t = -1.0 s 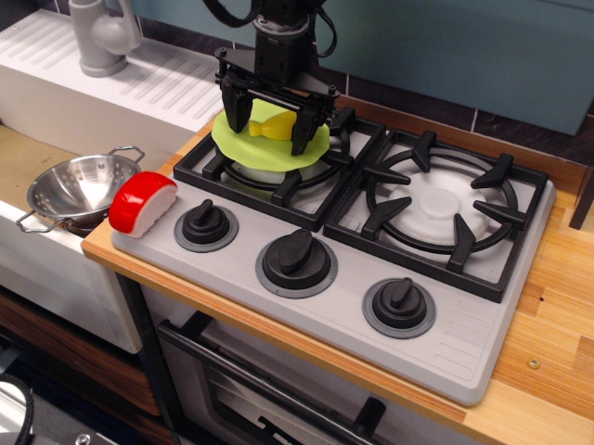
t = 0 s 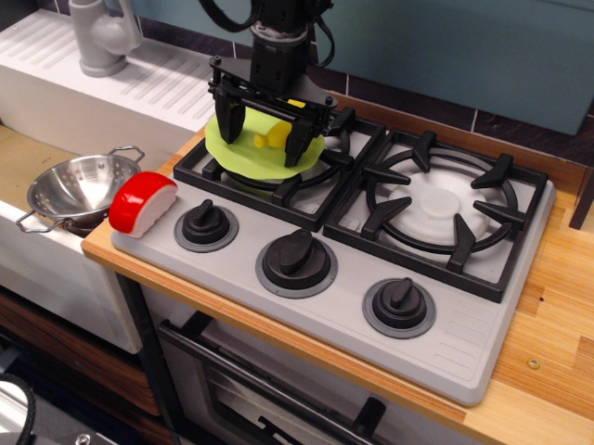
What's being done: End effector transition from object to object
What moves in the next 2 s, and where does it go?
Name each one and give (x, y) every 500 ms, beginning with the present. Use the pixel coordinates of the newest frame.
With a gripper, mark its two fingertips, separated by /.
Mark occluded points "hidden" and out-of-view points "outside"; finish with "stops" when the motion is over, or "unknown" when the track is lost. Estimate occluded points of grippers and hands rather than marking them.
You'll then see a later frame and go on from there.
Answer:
lime green plate: (265, 142) (278, 138) (289, 133) stops
yellow toy banana: (285, 127) (297, 132) (305, 132) stops
black robot gripper: (228, 143)/(291, 166) (225, 147)/(289, 170) (218, 143)/(282, 166) (180, 119)/(246, 147) (127, 148)/(189, 178)

